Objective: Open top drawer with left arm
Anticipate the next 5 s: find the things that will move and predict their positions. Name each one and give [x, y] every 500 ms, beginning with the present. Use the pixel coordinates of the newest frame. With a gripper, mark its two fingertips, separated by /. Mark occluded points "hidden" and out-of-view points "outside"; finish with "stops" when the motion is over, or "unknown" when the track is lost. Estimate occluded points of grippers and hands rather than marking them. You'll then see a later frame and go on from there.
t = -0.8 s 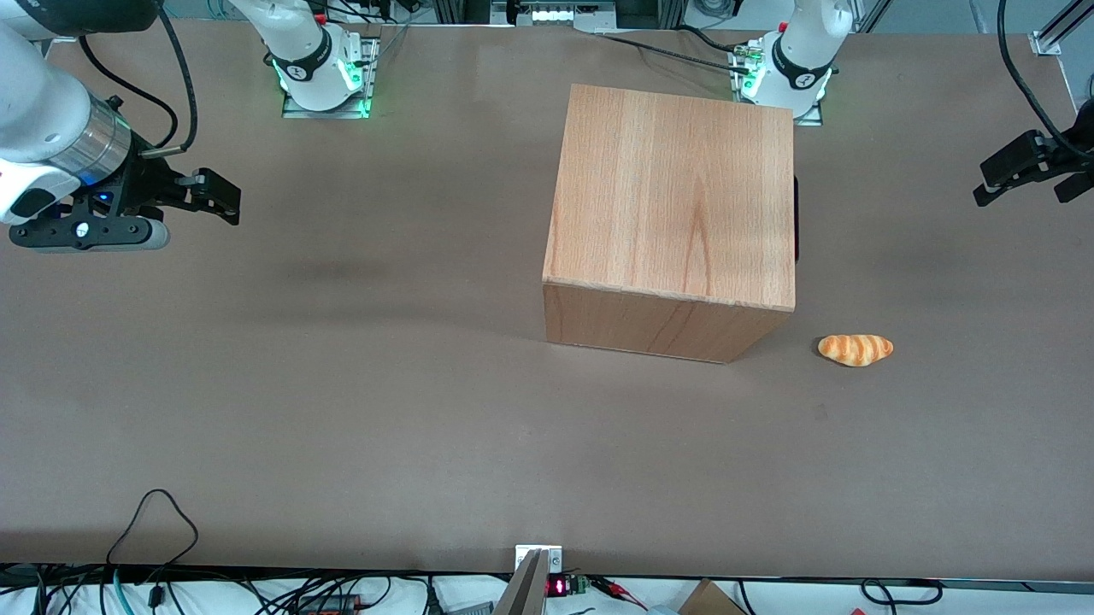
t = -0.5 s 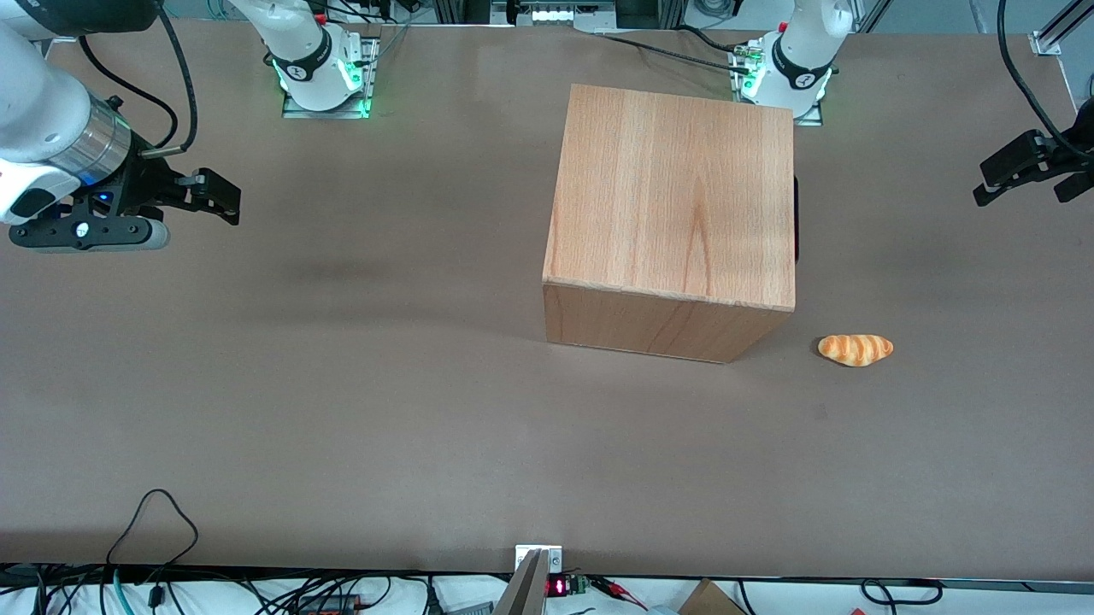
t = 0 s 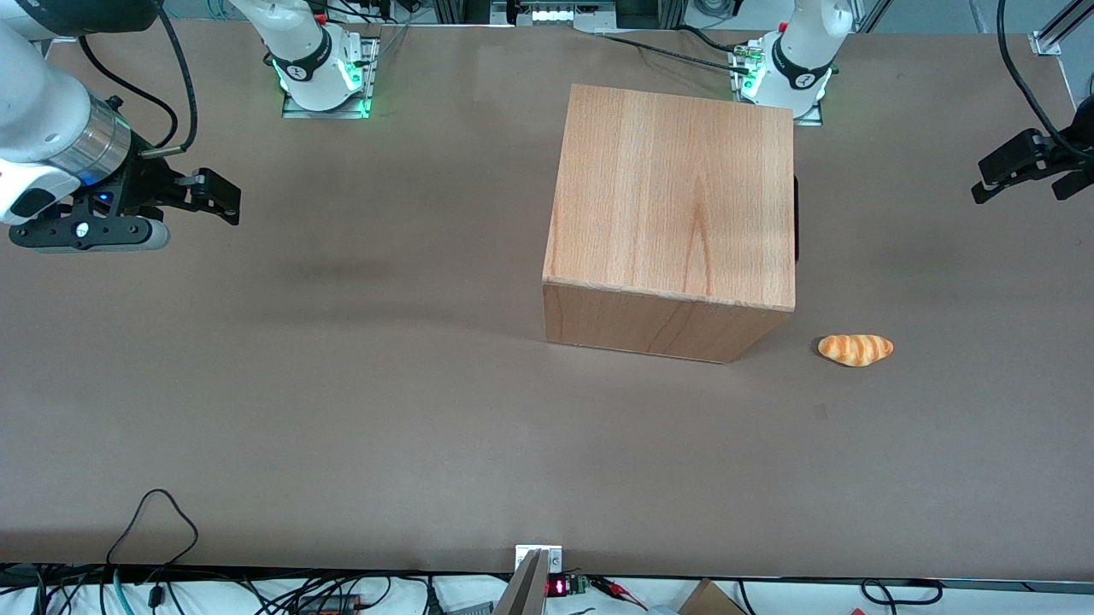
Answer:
wooden top drawer with black handle: [701, 231] [701, 231] [701, 231] [701, 231] [701, 231] [701, 231] [701, 231] [701, 231] [713, 232] [728, 233] [764, 236]
right gripper: [981, 167]/[974, 196] [925, 185]/[919, 210] [869, 203]/[863, 224] [822, 217]/[817, 234] [806, 217]/[802, 232] [793, 217]/[789, 231] [790, 220]/[788, 231] [788, 222]/[786, 231] [801, 225]/[799, 233] [817, 228]/[815, 236] [855, 236]/[853, 245]

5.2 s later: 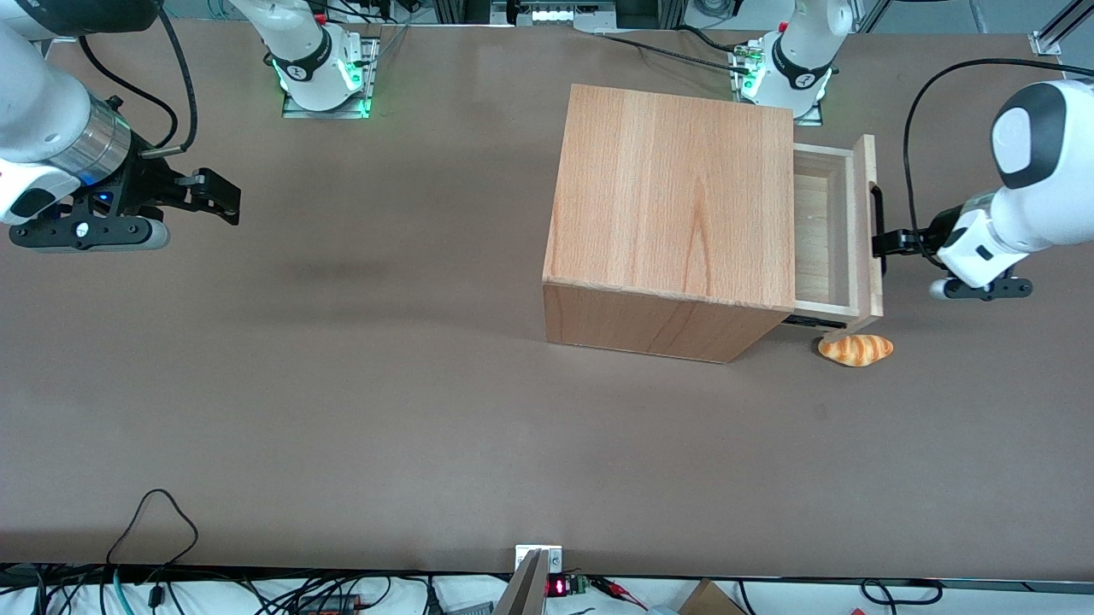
wooden top drawer with black handle: [781, 237] [810, 241] [828, 242] [839, 243] stops
right gripper: [873, 241]/[872, 249] [907, 249]/[905, 256] [927, 254]/[926, 261] [941, 258]/[939, 265] [948, 260]/[946, 266] [972, 256]/[972, 264] [986, 249]/[986, 259] [975, 232]/[972, 249] [961, 206]/[953, 233] [963, 179]/[957, 210] [965, 167]/[962, 198]

